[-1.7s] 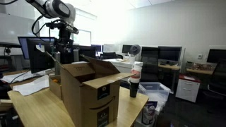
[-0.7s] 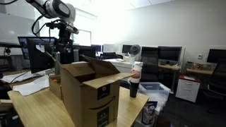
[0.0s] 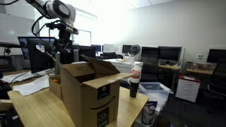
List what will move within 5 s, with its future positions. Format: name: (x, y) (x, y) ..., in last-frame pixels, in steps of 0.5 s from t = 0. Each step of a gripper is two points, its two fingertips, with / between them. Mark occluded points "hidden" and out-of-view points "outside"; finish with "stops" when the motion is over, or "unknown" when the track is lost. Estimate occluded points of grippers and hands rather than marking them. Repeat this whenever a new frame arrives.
gripper: (65, 54)/(56, 53) (64, 58)/(55, 55) (63, 64)/(55, 61) (61, 67)/(53, 65) (66, 63)/(58, 61) (73, 58)/(66, 57) (72, 55)/(68, 55) (70, 54)/(69, 54) (73, 56)/(73, 56) (76, 58)/(76, 58) (81, 58)/(80, 59)

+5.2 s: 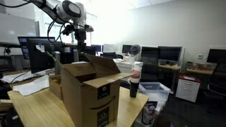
large Amazon cardboard box: (90, 92) (90, 91) (90, 91) (92, 91) (94, 91) stops
gripper: (82, 58)/(82, 58) (83, 55)/(83, 55) (84, 52)/(83, 52) (86, 57)/(86, 57) (91, 60)/(91, 60) (94, 56)/(94, 56) (97, 54)/(97, 54) (104, 54)/(104, 54) (109, 52)/(109, 52) (113, 50)/(113, 50) (112, 51)/(111, 51)

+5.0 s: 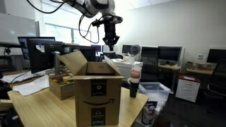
large Amazon cardboard box: (95, 90) (95, 90) (95, 90) (95, 90) (95, 90) (95, 90) (89, 88) (82, 87) (77, 86) (79, 84) (81, 82)
gripper: (112, 51)/(111, 51) (107, 49)/(101, 49) (111, 49)/(99, 50) (112, 53)/(99, 53) (113, 57)/(99, 57) (115, 62)/(104, 63) (111, 63)/(107, 63) (103, 60)/(102, 60) (99, 63)/(98, 62) stops

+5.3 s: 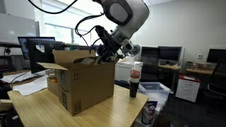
large Amazon cardboard box: (82, 81) (83, 80) (83, 79) (84, 78) (84, 76) (84, 75) (85, 78) (88, 80) (90, 81) stops
gripper: (98, 64)/(98, 63) (97, 64)/(96, 63) (95, 65)/(95, 64) (96, 65)/(96, 64) (97, 63)/(97, 62) (98, 62)/(98, 61) (98, 64)/(98, 63) (99, 68)/(99, 67) (98, 68)/(98, 67) (98, 67)/(98, 65) (97, 70)/(98, 61)

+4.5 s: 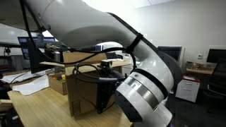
gripper: (98, 66)/(98, 65) (97, 70)/(98, 61) (99, 73)/(100, 58) (106, 61)/(105, 45) (107, 51)/(104, 41) (99, 52)/(97, 48) (95, 55)/(95, 54) (95, 57)/(95, 57) (92, 50)/(92, 50) (93, 49)/(93, 49) (99, 55)/(99, 55)

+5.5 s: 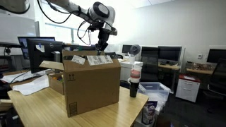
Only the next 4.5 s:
gripper: (98, 57)/(98, 57) (92, 57)/(92, 57) (89, 54)/(89, 54) (91, 56)/(91, 56) (89, 60)/(89, 60) (87, 59)/(87, 59) (86, 55)/(86, 55) (85, 55)/(85, 55) (86, 58)/(86, 58) (89, 67)/(89, 67)

